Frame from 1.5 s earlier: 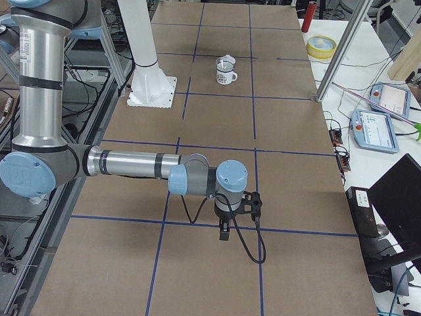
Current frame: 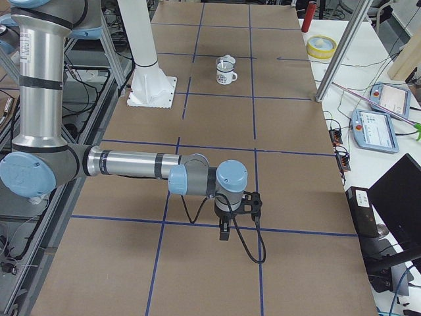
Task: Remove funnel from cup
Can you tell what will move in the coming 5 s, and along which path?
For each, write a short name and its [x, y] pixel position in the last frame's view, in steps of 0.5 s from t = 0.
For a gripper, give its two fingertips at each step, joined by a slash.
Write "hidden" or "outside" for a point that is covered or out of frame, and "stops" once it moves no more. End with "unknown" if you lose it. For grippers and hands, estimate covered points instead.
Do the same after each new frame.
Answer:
robot's left gripper: outside [247, 12]/[244, 18] [241, 34]/[237, 40] [232, 49]/[230, 57] [231, 51]/[229, 59] [231, 53]/[229, 60] [229, 55]/[227, 62] stops

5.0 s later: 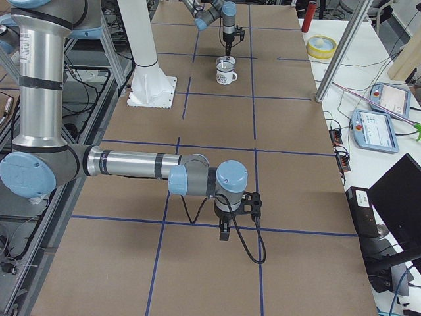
clear glass funnel: [225, 66] [225, 66] [225, 66] [225, 66] [225, 66] [225, 66] [225, 66] [225, 66] [225, 65] [225, 63] [232, 55]
robot's left gripper: [227, 58]/[226, 62] [227, 58]/[226, 61] [227, 57]/[226, 60] [227, 56]/[226, 60] [227, 45]/[226, 53] [230, 38]/[229, 46] [228, 47]/[228, 55] [222, 56]/[222, 63] [222, 61]/[222, 63] [222, 62]/[222, 62] [227, 56]/[227, 57]

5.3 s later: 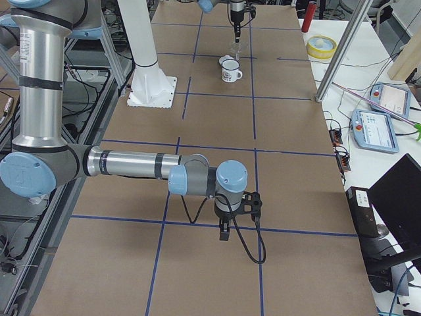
clear glass funnel: [237, 49] [255, 44] [272, 39] [275, 44] [275, 50] [274, 56] [272, 59] stops
robot's left gripper: [236, 44]/[236, 45] [248, 33]/[248, 33] [270, 35]/[270, 36] [281, 38]/[281, 39] [273, 50]/[273, 50] [271, 53]/[271, 53] [269, 55]/[269, 56] [267, 56]/[268, 58] [266, 52]/[266, 58] [260, 48]/[258, 53] [249, 44]/[247, 50]

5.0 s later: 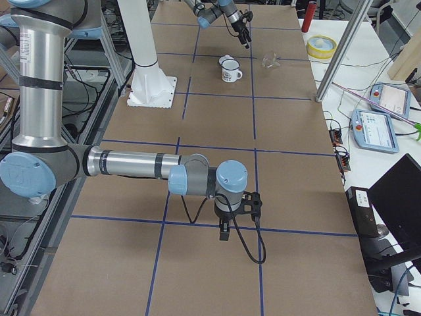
white lid with knob: [227, 61] [227, 61] [227, 61] [227, 61] [227, 61] [227, 61] [227, 61] [227, 61] [227, 61] [227, 60] [228, 52]
robot's left gripper: [249, 44]/[247, 51] [239, 49]/[237, 56] [234, 51]/[233, 57] [234, 52]/[233, 58] [233, 53]/[232, 60] [232, 55]/[230, 61] [231, 56]/[229, 61] [229, 57]/[227, 62] [228, 58]/[227, 62] [228, 58]/[227, 61] [227, 52]/[226, 55]

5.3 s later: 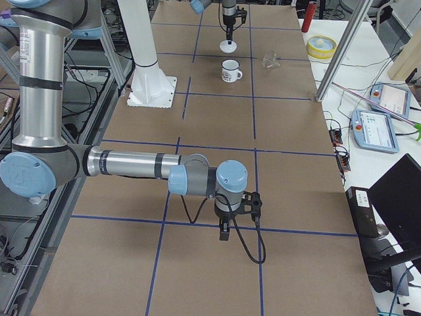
white lid with knob: [228, 46] [229, 51] [229, 56] [230, 60] [230, 61] stops
robot's left gripper: [229, 43]/[228, 46] [231, 45]/[230, 48] [231, 54]/[231, 57] [232, 57]/[231, 60] [232, 59]/[232, 62] [232, 60]/[231, 63] [232, 59]/[231, 63] [232, 54]/[230, 62] [241, 37]/[239, 44] [256, 9]/[252, 16] outside

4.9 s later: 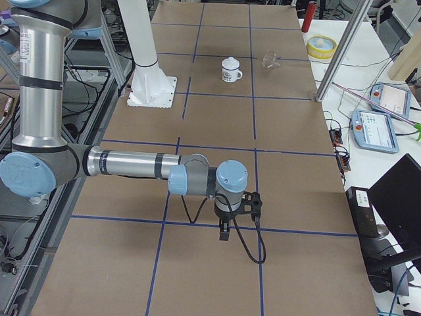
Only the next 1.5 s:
robot's left gripper: outside outside outside outside/[233, 0]

